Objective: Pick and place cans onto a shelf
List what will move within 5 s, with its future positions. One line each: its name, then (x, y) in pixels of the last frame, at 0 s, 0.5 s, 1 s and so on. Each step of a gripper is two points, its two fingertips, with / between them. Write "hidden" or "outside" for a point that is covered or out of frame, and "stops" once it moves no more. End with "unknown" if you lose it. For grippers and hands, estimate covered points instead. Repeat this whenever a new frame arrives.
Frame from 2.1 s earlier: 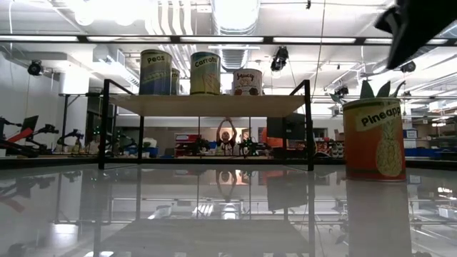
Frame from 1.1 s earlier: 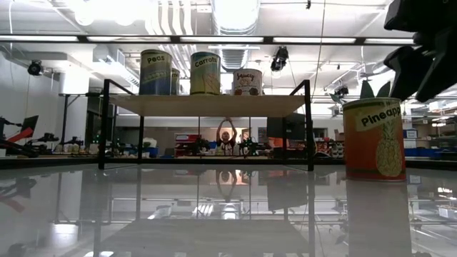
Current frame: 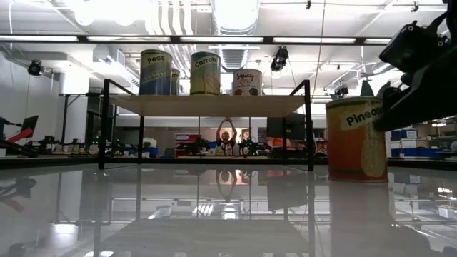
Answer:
orange pineapple can: (357, 140) (351, 139) (342, 129) (320, 79) (300, 49) (285, 51) (281, 68) (280, 73) stops
robot's left gripper: outside outside (230, 53)/(230, 53) (218, 11)/(218, 11) outside outside outside outside outside outside outside
robot's right gripper: (384, 132)/(364, 138) (370, 128)/(350, 133) (359, 136)/(340, 138) (345, 110)/(332, 116) (293, 17)/(297, 34) (281, 45)/(291, 53) (276, 69)/(286, 73) (275, 70)/(287, 74) (282, 57)/(294, 64) (318, 9)/(320, 26) (360, 1)/(346, 19)

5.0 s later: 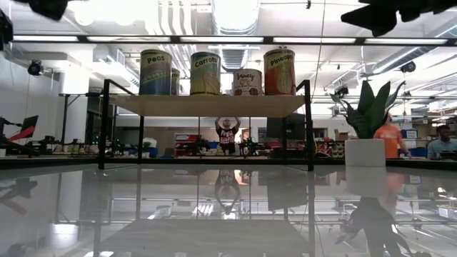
robot's left gripper: outside (116, 25)/(116, 25) (110, 49)/(110, 49) (108, 67)/(108, 67) stops
robot's right gripper: (360, 1)/(346, 19) outside/(371, 8) (396, 39)/(371, 43) (375, 60)/(364, 64) (371, 64)/(364, 67) stops

